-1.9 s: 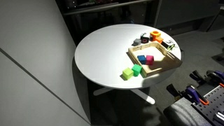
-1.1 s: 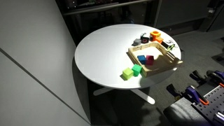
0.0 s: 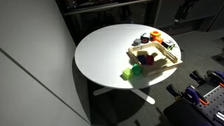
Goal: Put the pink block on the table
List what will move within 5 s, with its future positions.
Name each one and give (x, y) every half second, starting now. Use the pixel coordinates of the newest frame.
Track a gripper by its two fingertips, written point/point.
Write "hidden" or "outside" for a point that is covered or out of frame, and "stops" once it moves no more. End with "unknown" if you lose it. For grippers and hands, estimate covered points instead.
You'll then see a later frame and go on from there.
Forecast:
black robot gripper: (176, 24)/(183, 19) (166, 28)/(171, 23) (160, 34)/(166, 27) (160, 34)/(165, 27) (157, 36)/(161, 28) (155, 43)/(157, 35) (152, 51)/(154, 42) (151, 58)/(152, 50) (151, 59)/(152, 50) (151, 60)/(151, 52) (150, 61)/(150, 54)

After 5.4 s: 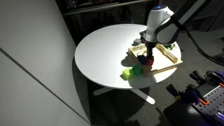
pink block: (150, 60) (149, 57) (148, 55) (146, 53) (140, 54) (134, 56) (131, 57) (131, 61) stops
black robot gripper: (149, 61)/(150, 56) (148, 59)/(149, 54) (146, 56)/(148, 51) (144, 54)/(146, 50) (137, 56)/(139, 51) (130, 57)/(132, 53) (128, 58)/(129, 54) (128, 62)/(129, 57) (129, 63)/(129, 55) (132, 61)/(134, 53) (135, 59)/(140, 52)

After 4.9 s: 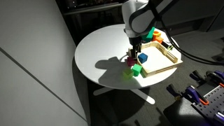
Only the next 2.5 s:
black robot gripper: (134, 60)/(139, 52) (141, 57)/(147, 49) (147, 53)/(155, 45) (149, 49)/(157, 41) (150, 49)/(158, 41) (151, 50)/(158, 41)

